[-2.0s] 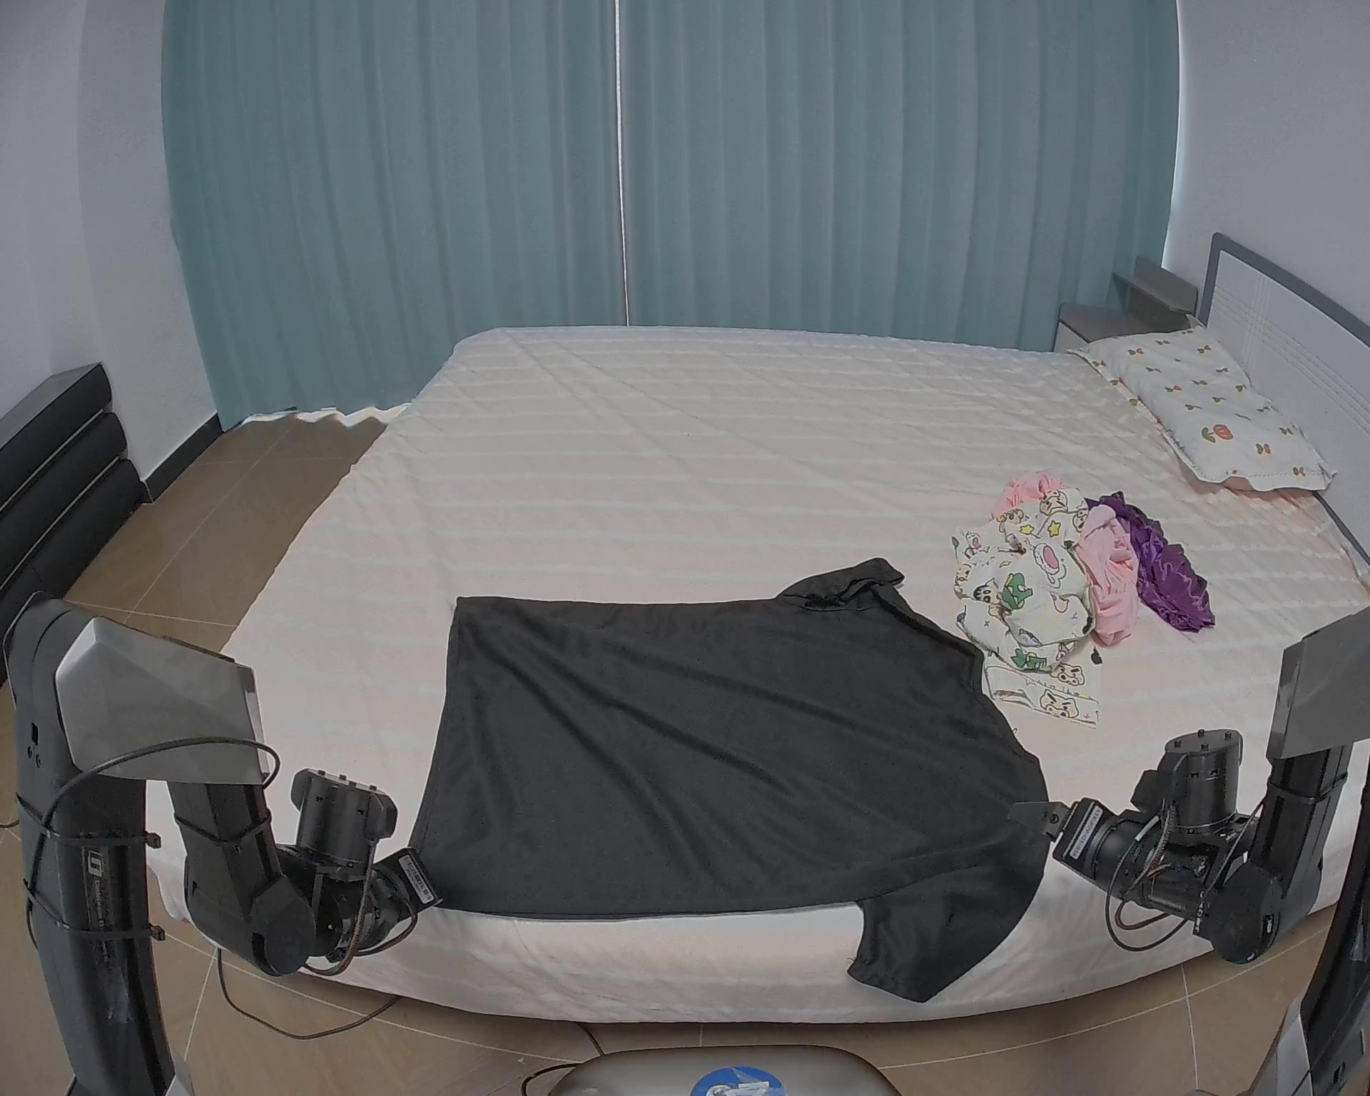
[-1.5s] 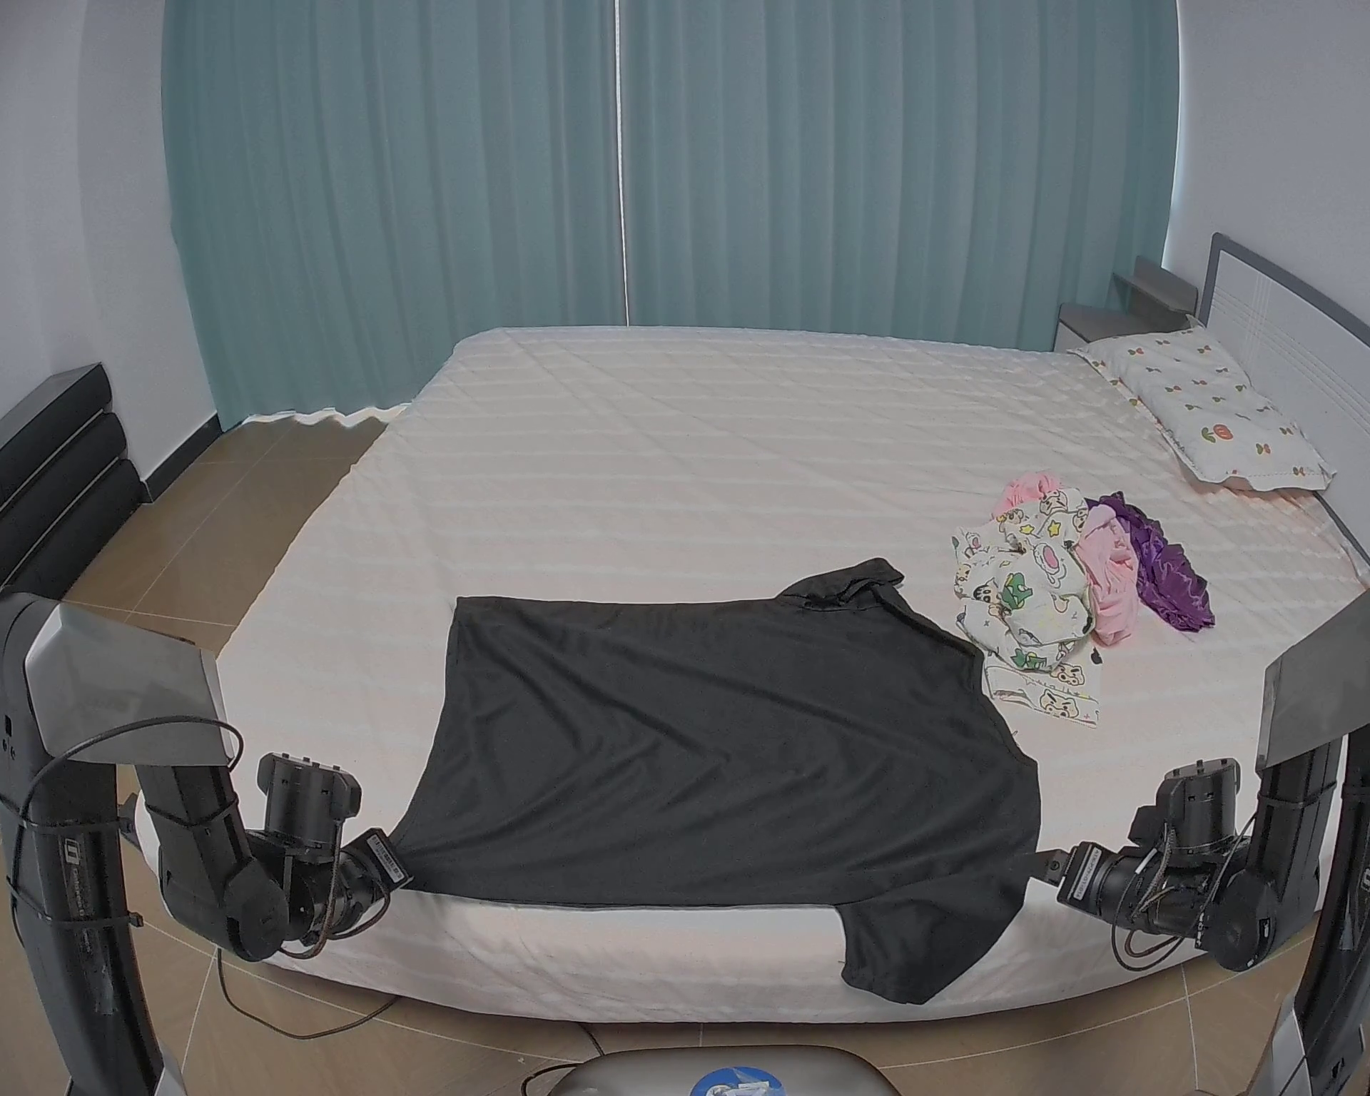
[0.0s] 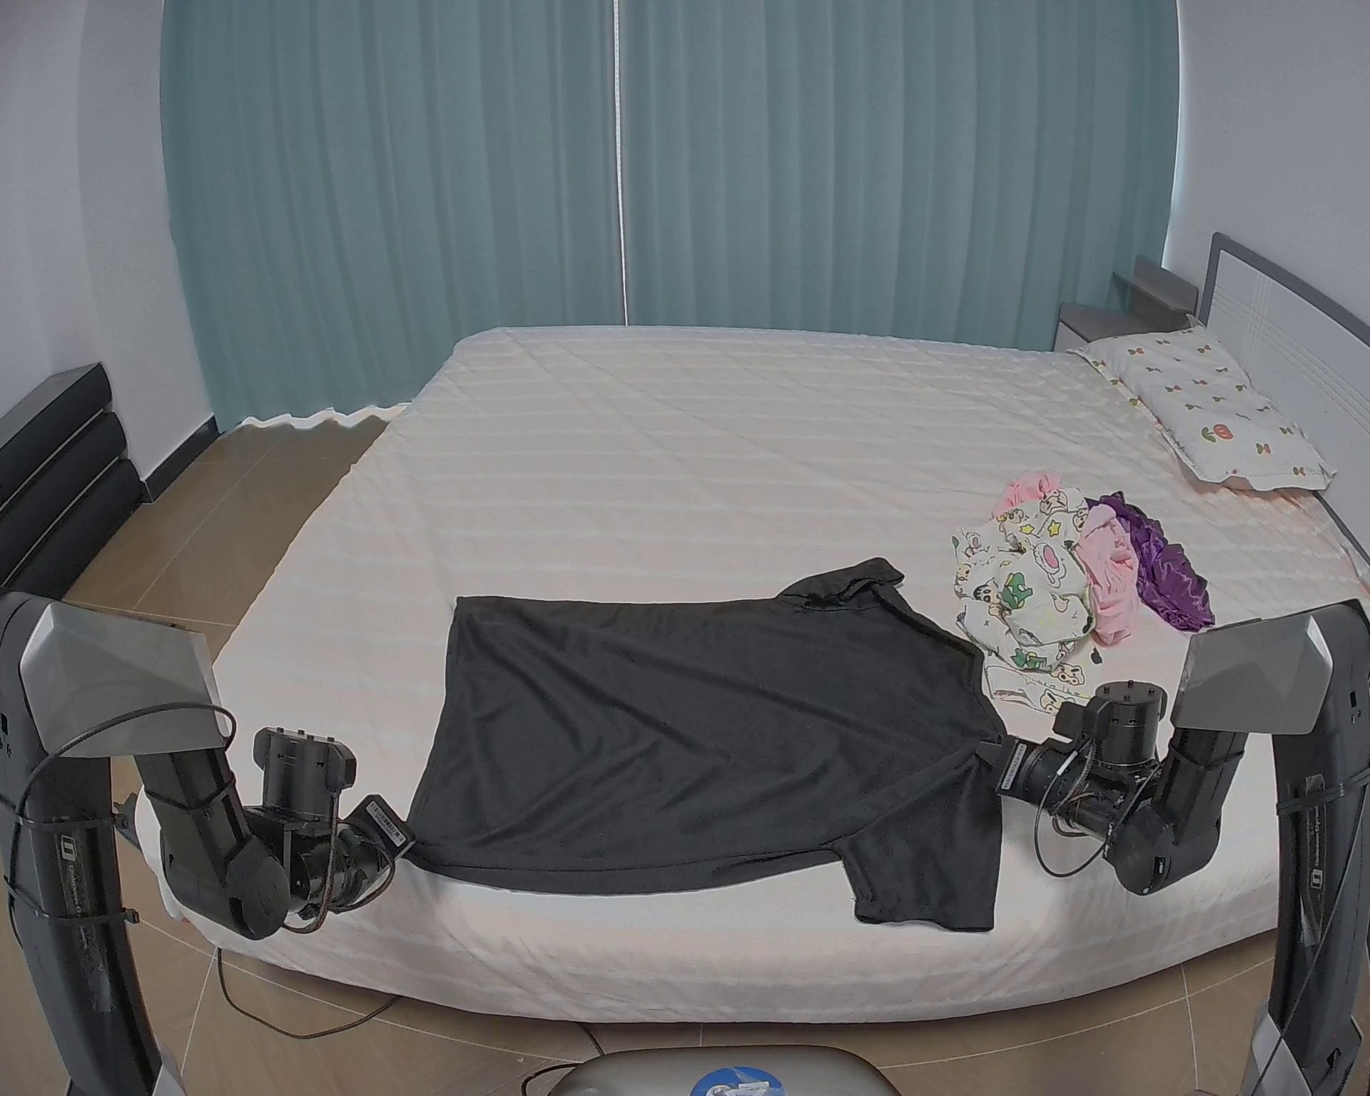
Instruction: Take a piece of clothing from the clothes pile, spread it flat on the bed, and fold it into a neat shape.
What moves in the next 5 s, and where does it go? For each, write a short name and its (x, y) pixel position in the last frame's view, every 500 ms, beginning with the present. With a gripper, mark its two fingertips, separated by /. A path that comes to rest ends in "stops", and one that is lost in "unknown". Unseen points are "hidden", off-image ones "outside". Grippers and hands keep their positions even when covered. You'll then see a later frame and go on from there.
black T-shirt: (726, 745) (727, 746) (729, 746) (730, 747) (731, 750) (737, 762) (733, 773) (727, 783) (729, 796) (734, 809) (733, 780)
robot's left gripper: (395, 843)/(398, 839) (396, 841)/(399, 837) (396, 842)/(399, 839) (396, 842)/(399, 839) (397, 845)/(400, 841) (389, 851)/(393, 848) (367, 862)/(371, 860) (359, 897)/(364, 896) (365, 952)/(370, 952) (367, 933)/(372, 933) (369, 871)/(375, 870)
robot's right gripper: (981, 739)/(984, 740) (976, 757)/(1037, 778) (962, 859)/(1027, 881) (928, 894)/(1000, 908) (991, 921)/(995, 921) (1045, 941)/(1049, 941) (1055, 980)/(1059, 980) (1046, 1008)/(1051, 1007) (1074, 1024)/(1079, 1024) (1071, 969)/(1076, 969) (1075, 813)/(1079, 814)

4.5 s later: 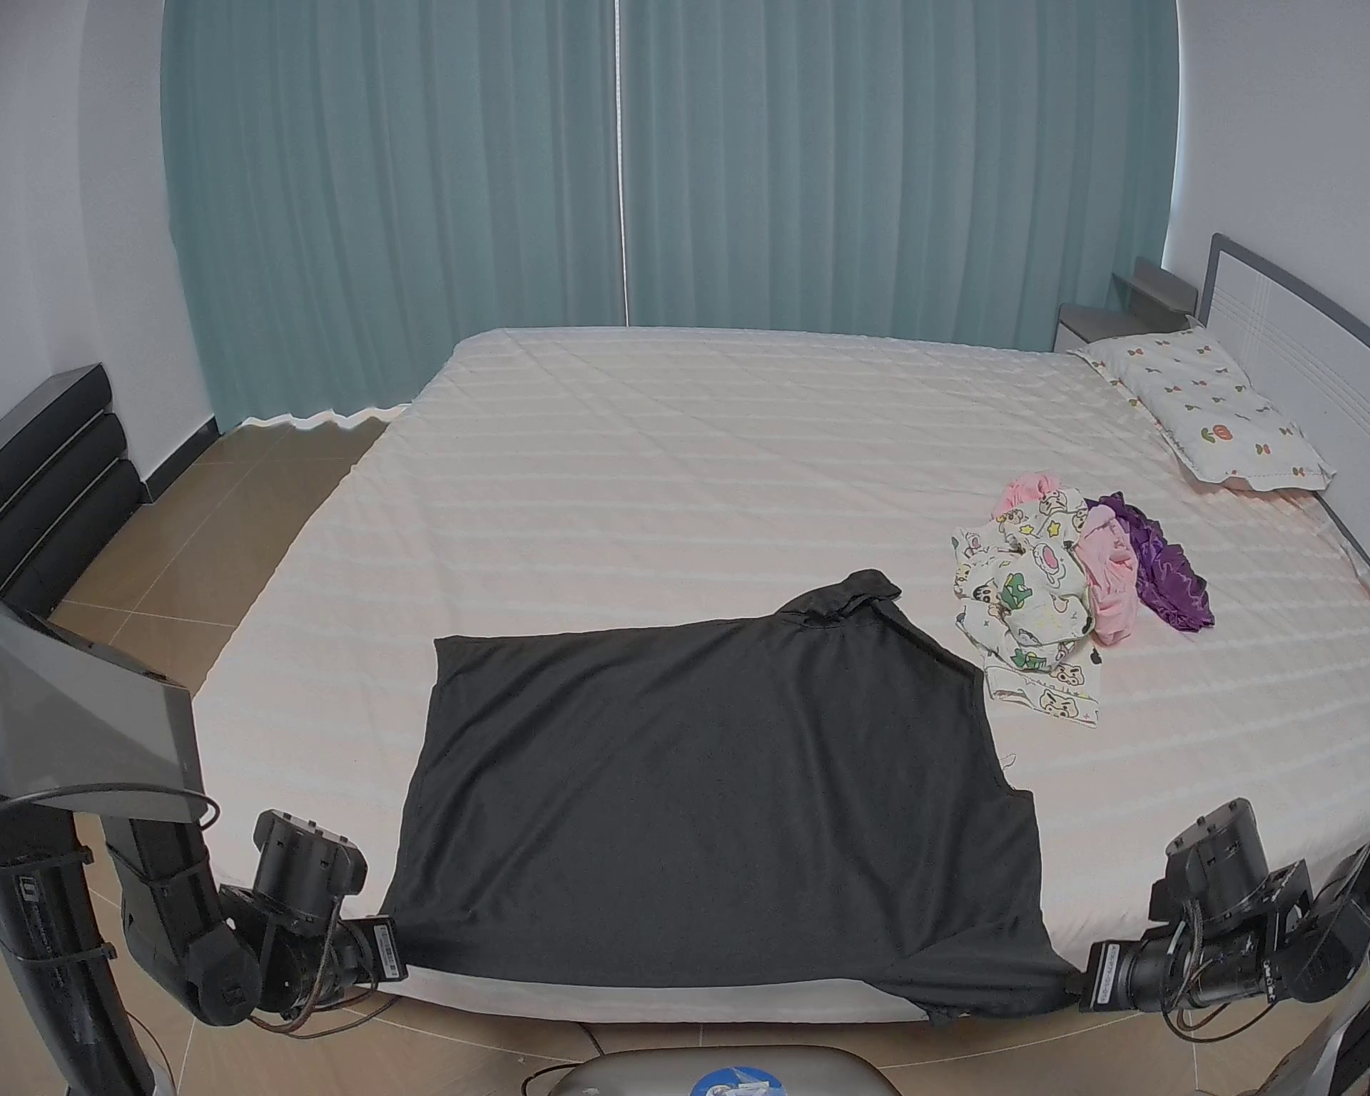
black T-shirt: (734, 809) (733, 780) (734, 763) (733, 750) stops
robot's left gripper: (367, 933)/(372, 933) (369, 871)/(375, 870) (383, 850)/(388, 848) (379, 784)/(384, 781) (396, 755)/(400, 752) (404, 743)/(408, 739) (423, 756)/(428, 753) (389, 790)/(457, 737) (382, 799)/(449, 742) (391, 793)/(457, 733) (393, 800)/(458, 740)
robot's right gripper: (1071, 969)/(1076, 969) (1075, 813)/(1079, 814) (1086, 754)/(1090, 756) (1088, 730)/(1092, 732) (1047, 679)/(1051, 681) (1021, 674)/(1025, 676) (1019, 713)/(1023, 715) (1024, 804)/(1028, 806) (985, 795)/(1059, 828) (959, 757)/(1026, 792) (972, 781)/(987, 789)

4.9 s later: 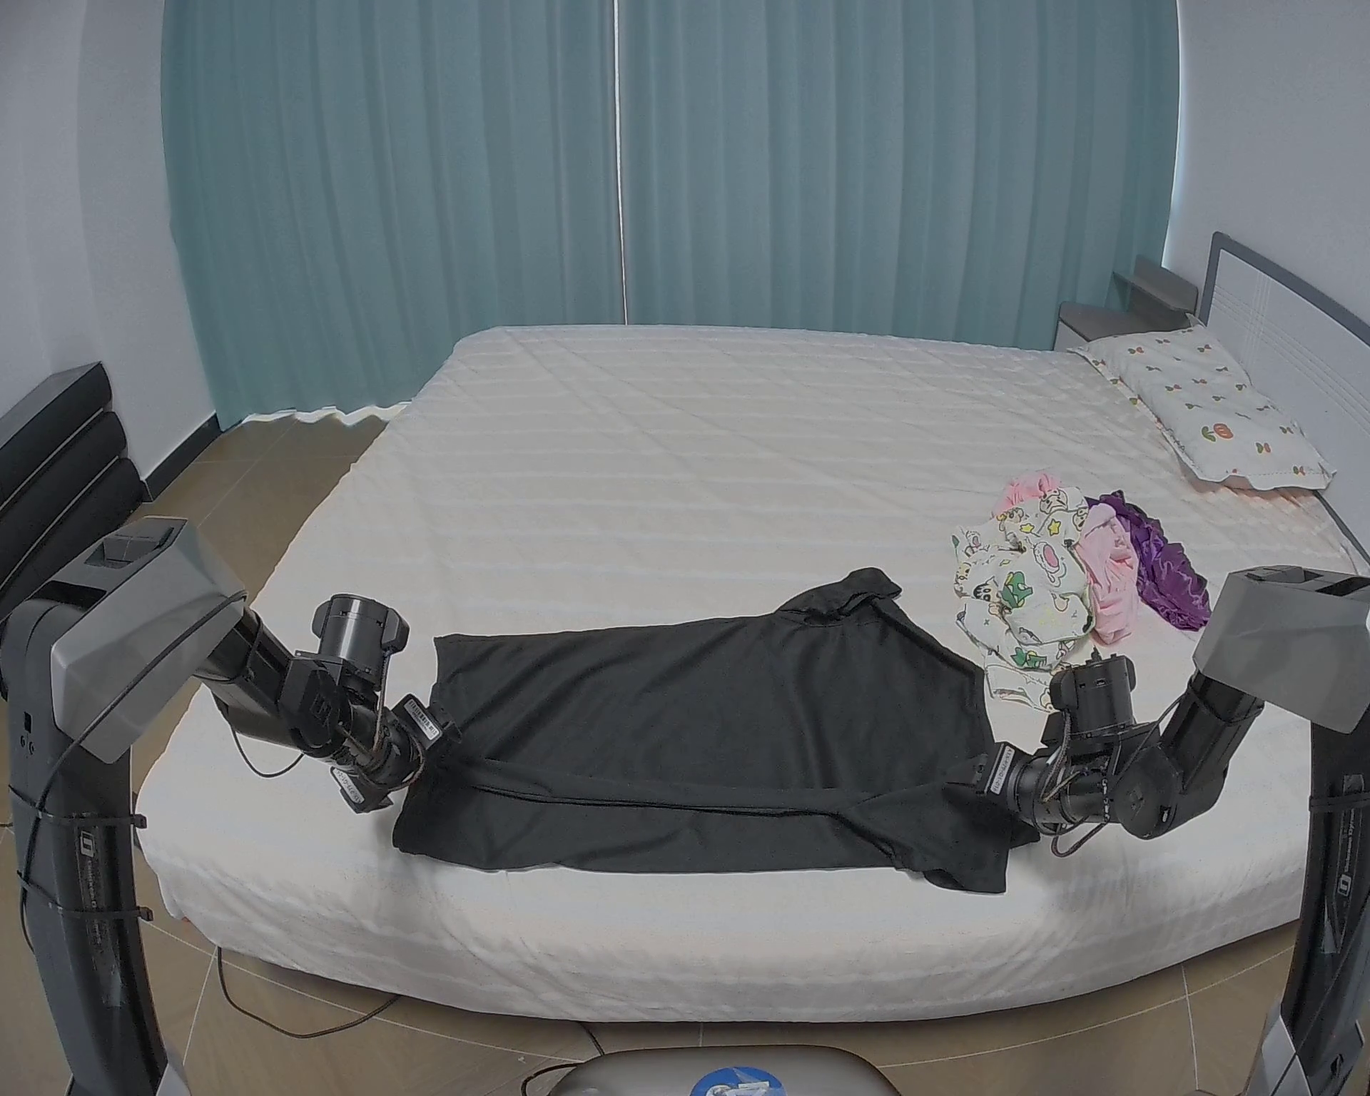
robot's left gripper: (393, 798)/(458, 738) (393, 801)/(458, 741) (393, 802)/(458, 742) (395, 801)/(458, 738) (388, 800)/(449, 733) (424, 814)/(489, 746) (472, 811)/(544, 748) (457, 792)/(529, 735) (433, 784)/(497, 721) (409, 829)/(474, 759) (395, 879)/(460, 812)
robot's right gripper: (958, 774)/(998, 795) (995, 751)/(999, 753) (992, 737)/(999, 742) (982, 684)/(1029, 737) (1007, 685)/(1046, 747) (1006, 689)/(1045, 751) (1002, 693)/(1041, 754) (999, 694)/(1039, 755) (1000, 696)/(1040, 757) (1004, 693)/(1045, 756) (986, 726)/(1032, 788)

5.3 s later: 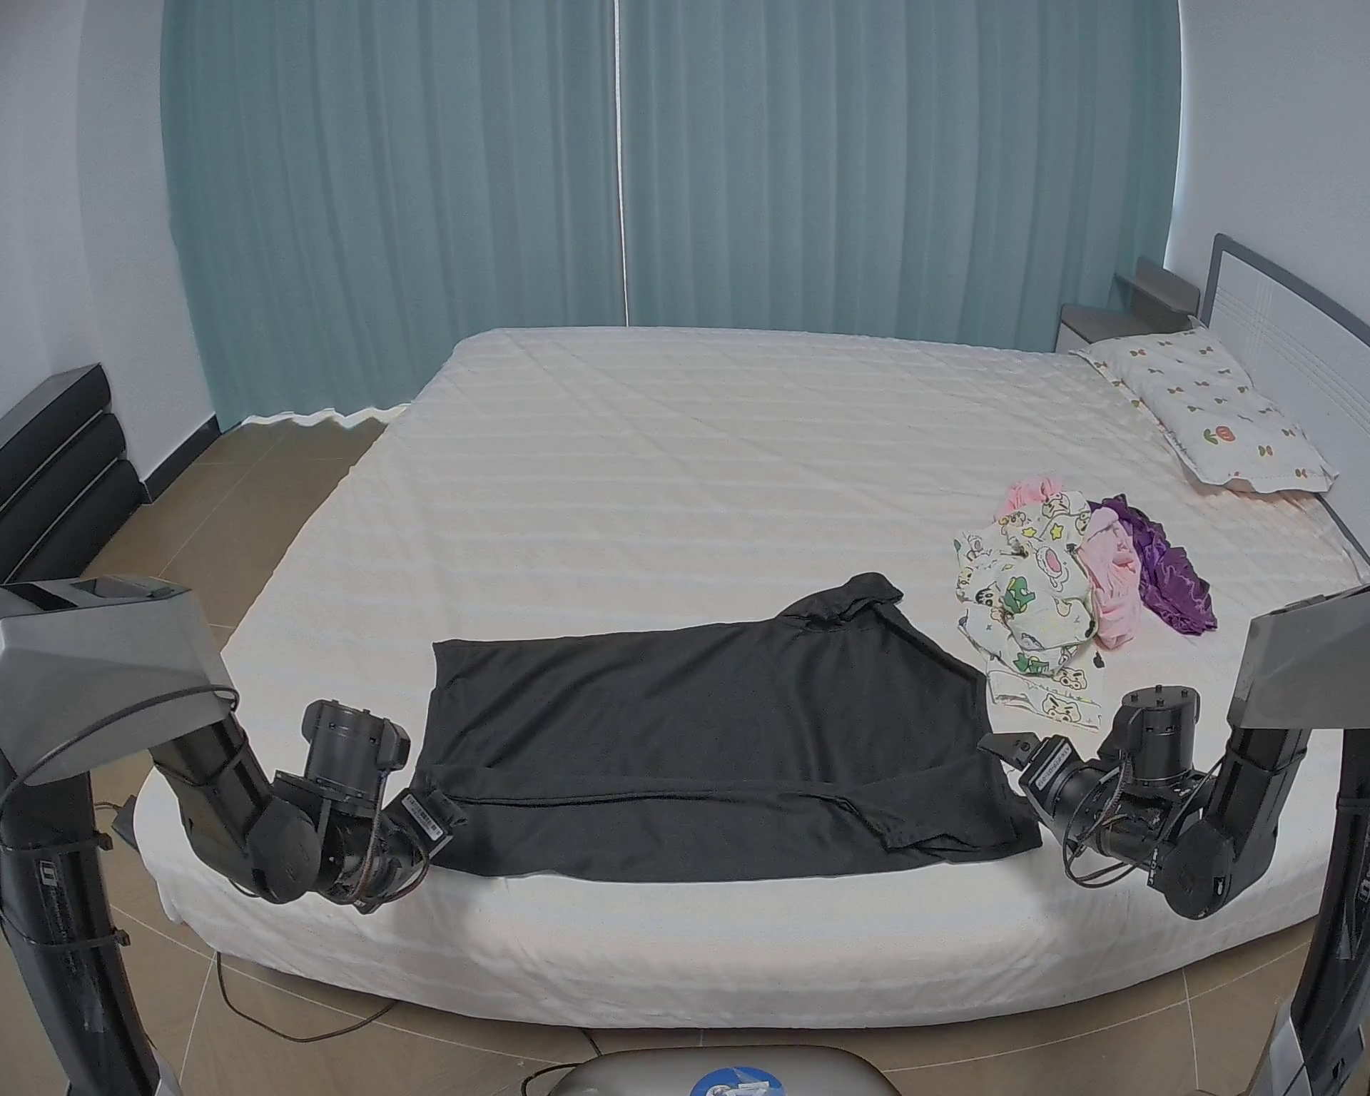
robot's left gripper: (395, 878)/(462, 815) (408, 848)/(470, 796) (433, 820)/(437, 817) (422, 811)/(426, 807) (422, 809)/(425, 806) (418, 806)/(422, 803) (400, 816)/(404, 812) (392, 830)/(397, 826) (372, 855)/(429, 812) (335, 819)/(402, 757) (395, 763)/(472, 716)
robot's right gripper: (988, 738)/(1033, 801) (986, 741)/(1029, 806) (962, 782)/(1013, 840) (945, 794)/(1003, 850) (953, 786)/(989, 822) (978, 809)/(982, 813) (1000, 809)/(1005, 812) (997, 835)/(1001, 839) (959, 838)/(1013, 875) (997, 789)/(1065, 837) (990, 784)/(1055, 829)

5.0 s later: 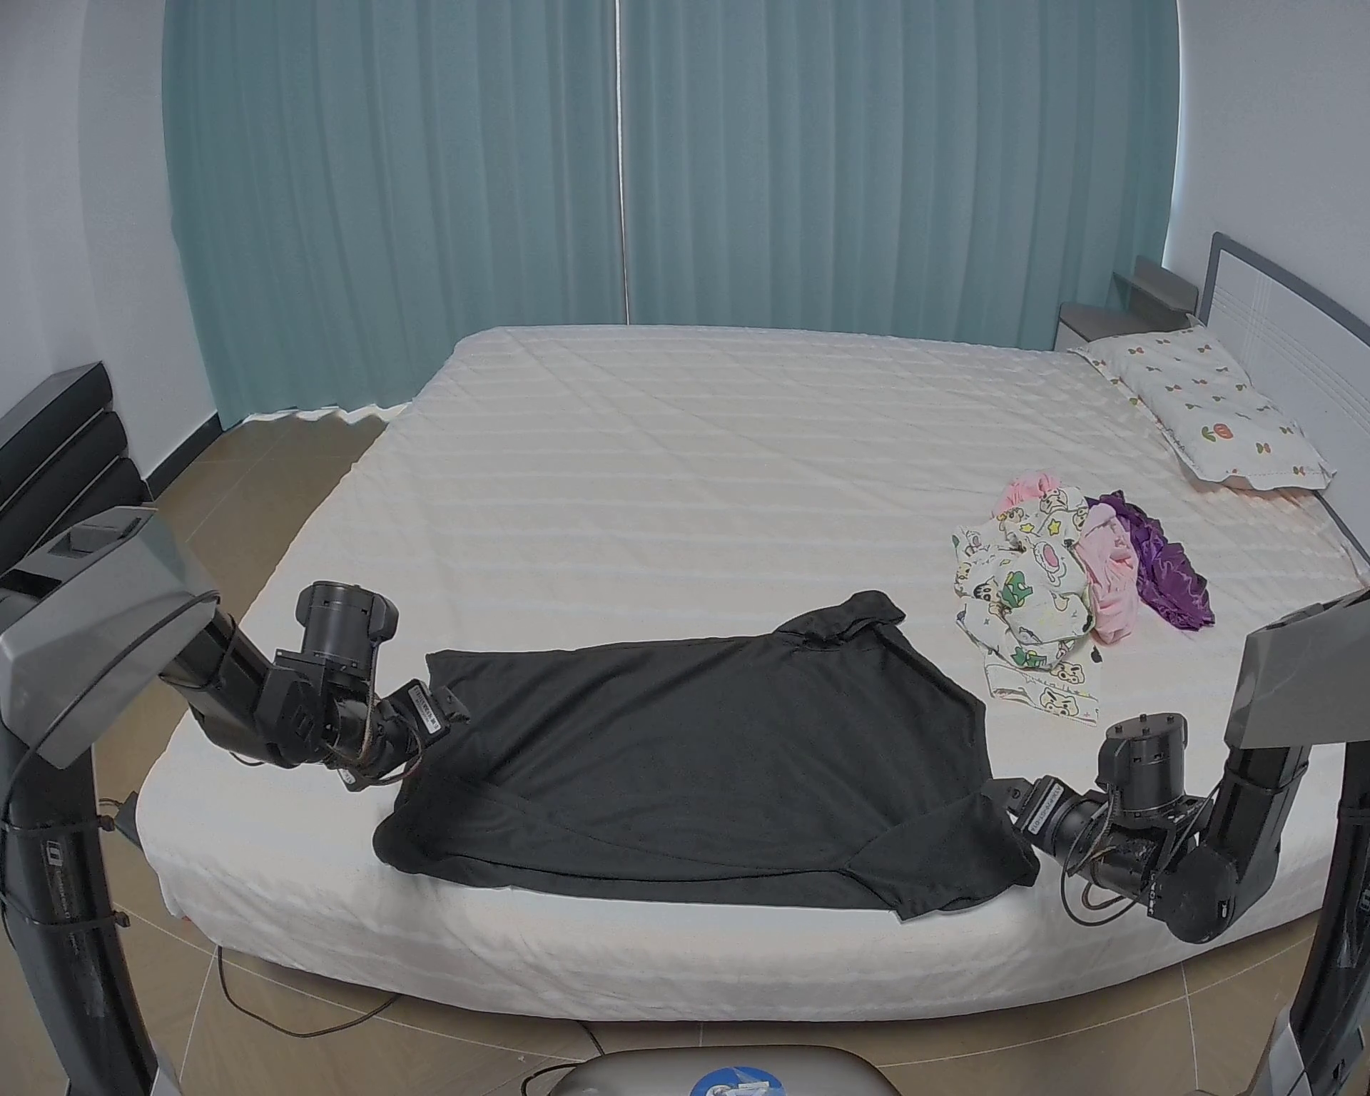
robot's left gripper: (395, 763)/(472, 716) (422, 777)/(496, 749) (449, 782)/(454, 780) (435, 766)/(439, 764) (430, 763)/(434, 760) (428, 764)/(432, 761) (415, 765)/(419, 763) (410, 767)/(415, 765) (411, 769)/(415, 766) (411, 771)/(415, 769) (414, 779)/(418, 777)
robot's right gripper: (990, 784)/(1055, 829) (982, 808)/(1048, 848) (972, 797)/(1037, 835) (962, 772)/(1025, 796) (949, 770)/(1010, 792) (960, 777)/(975, 782) (981, 762)/(984, 764) (950, 762)/(1008, 782) (958, 785)/(968, 787) (990, 763)/(993, 764) (989, 761)/(992, 762)

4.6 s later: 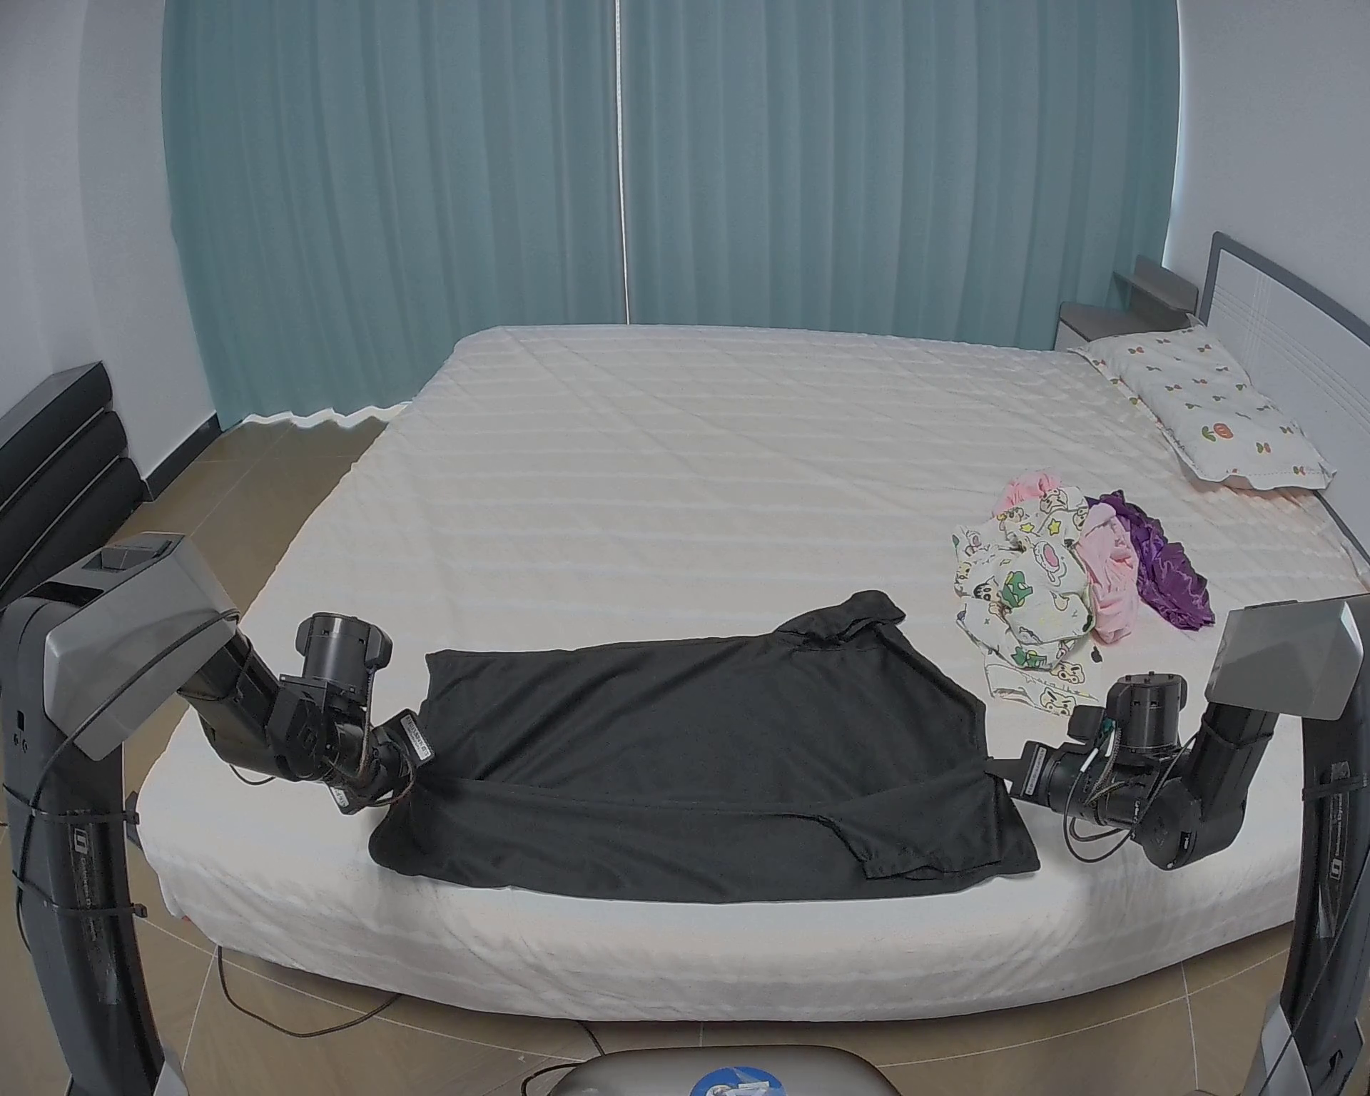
black T-shirt: (713, 769) (713, 769) (713, 769) (713, 771) (718, 783) (731, 802) (744, 821) stops
robot's left gripper: (412, 772)/(416, 770) (415, 781)/(419, 778) (383, 805)/(452, 762) (366, 783)/(439, 738) (357, 771)/(428, 723) (353, 765)/(422, 715) (351, 765)/(418, 714) (399, 713)/(466, 660) (431, 715)/(498, 673) (461, 710)/(481, 698) (460, 691)/(464, 687)
robot's right gripper: (991, 759)/(994, 760) (987, 762)/(990, 763) (957, 749)/(1004, 768) (975, 710)/(1025, 745) (982, 693)/(1032, 729) (985, 693)/(1035, 729) (984, 694)/(1034, 730) (977, 690)/(1028, 726) (971, 694)/(1023, 729) (945, 695)/(1002, 728) (932, 652)/(997, 679)

